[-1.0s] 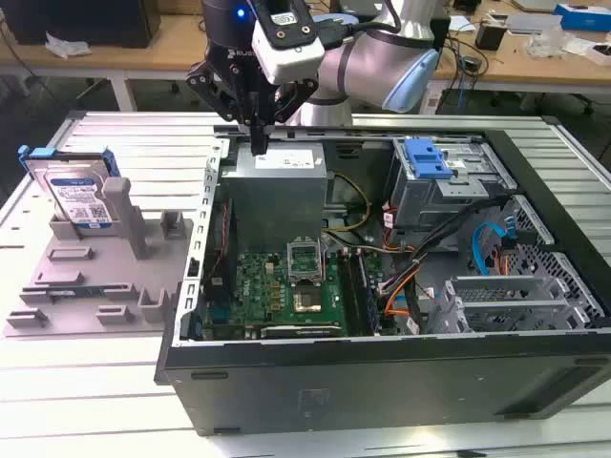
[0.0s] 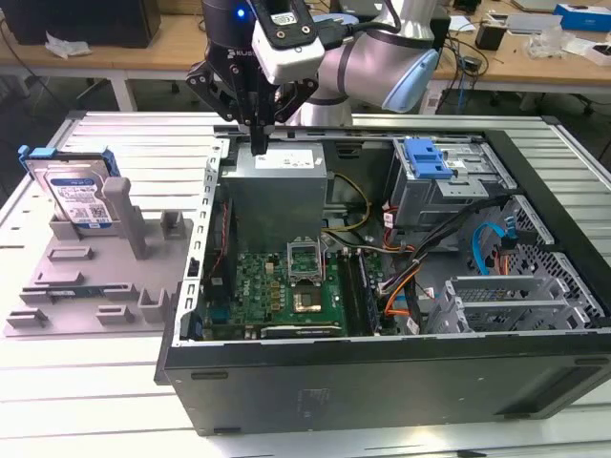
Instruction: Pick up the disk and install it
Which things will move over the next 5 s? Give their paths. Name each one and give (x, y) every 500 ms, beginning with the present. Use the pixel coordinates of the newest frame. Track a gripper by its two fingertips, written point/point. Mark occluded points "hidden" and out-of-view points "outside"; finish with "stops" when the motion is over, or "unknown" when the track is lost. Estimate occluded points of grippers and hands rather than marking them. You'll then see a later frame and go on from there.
gripper: (255, 154)/(255, 154) (254, 154)/(254, 154) (224, 144)/(223, 144) (200, 142)/(200, 142) (177, 140)/(177, 140) (155, 136)/(154, 136) (137, 133)/(136, 133) (122, 129)/(121, 129) (102, 123)/(102, 123) (82, 120)/(81, 120) (77, 119)/(77, 119)

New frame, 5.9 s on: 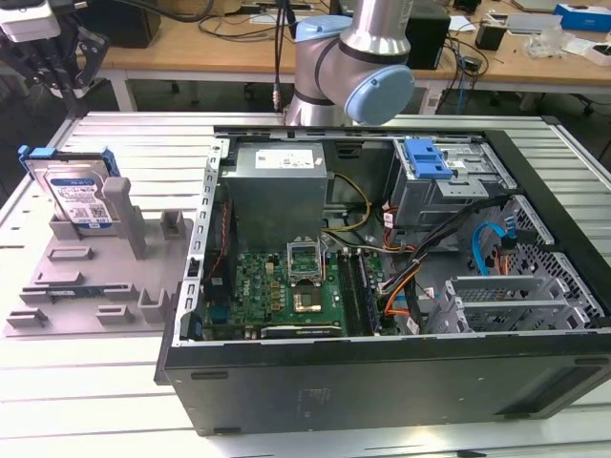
gripper: (77, 119)/(77, 119) (77, 119)/(76, 119) (74, 120)/(74, 120) (73, 122)/(73, 122) (74, 123)/(71, 123) (85, 121)/(58, 127) (87, 121)/(55, 129) (86, 121)/(54, 130) stops

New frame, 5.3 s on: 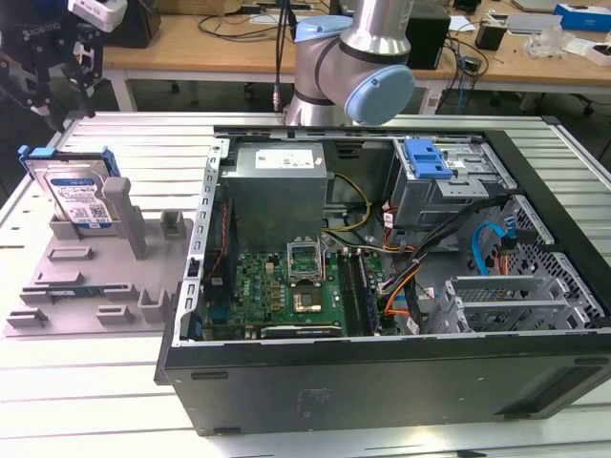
gripper: (82, 122)/(55, 135) (80, 124)/(57, 139) (80, 126)/(58, 141) (80, 126)/(59, 141) (80, 127)/(62, 143) (83, 128)/(67, 144) (79, 129)/(63, 145) (73, 129)/(57, 145) (68, 128)/(52, 145) (61, 128)/(46, 144) (54, 128)/(39, 144)

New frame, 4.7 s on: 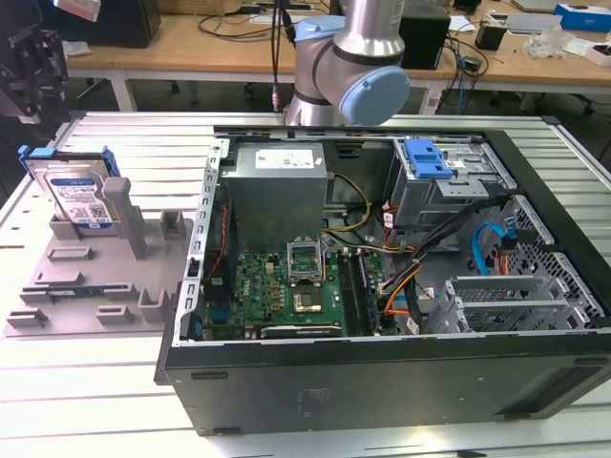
gripper: (58, 128)/(43, 144) (51, 128)/(37, 144) (47, 128)/(33, 144) (48, 129)/(34, 145) (47, 130)/(34, 146) (46, 131)/(34, 147) (46, 133)/(34, 149) (46, 134)/(34, 150) (44, 137)/(32, 154) stops

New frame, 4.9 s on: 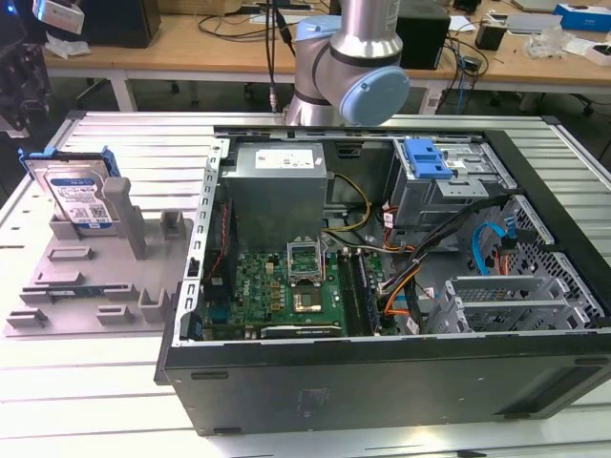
gripper: (44, 141)/(32, 158) (44, 143)/(32, 160) (45, 144)/(33, 161) (46, 145)/(34, 162) (48, 146)/(36, 163) (49, 150)/(38, 167) (49, 152)/(38, 169) (50, 153)/(38, 170) (51, 155)/(39, 172) stops

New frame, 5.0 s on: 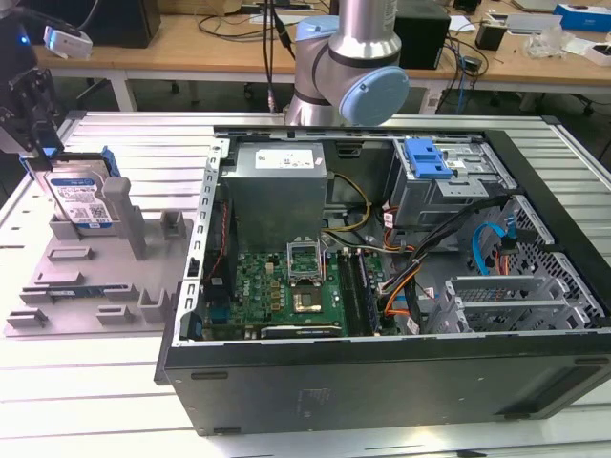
gripper: (53, 159)/(42, 176) (54, 162)/(43, 178) (55, 163)/(44, 180) (55, 164)/(45, 181) (56, 166)/(45, 183) (57, 167)/(46, 184) (58, 169)/(47, 186) stops

